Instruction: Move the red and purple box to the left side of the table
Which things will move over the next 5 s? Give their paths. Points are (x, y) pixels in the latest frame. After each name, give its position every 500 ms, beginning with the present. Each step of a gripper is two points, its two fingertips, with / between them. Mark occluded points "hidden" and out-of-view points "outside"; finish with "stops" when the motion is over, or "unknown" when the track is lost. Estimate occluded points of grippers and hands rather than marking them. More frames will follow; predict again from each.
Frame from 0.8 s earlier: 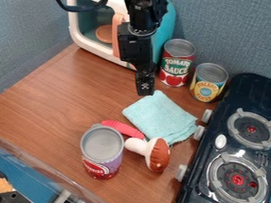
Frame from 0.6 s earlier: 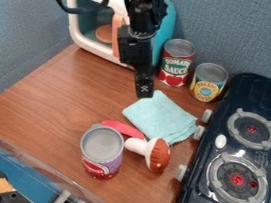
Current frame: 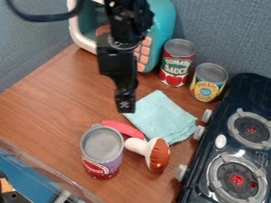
red and purple can: (102, 152) (102, 152) (102, 152) (98, 150) (91, 145) (80, 134) (69, 123) (54, 112) (41, 102) (31, 96) (30, 96)
black robot gripper: (126, 112)/(128, 109) (127, 150)/(132, 148) (121, 183)/(126, 181) (112, 190)/(117, 187) (105, 174)/(109, 171) (93, 151)/(98, 148) (82, 138)/(86, 135) (67, 126)/(71, 124) (53, 115)/(57, 113) (45, 106)/(50, 104) (51, 103)/(56, 102)

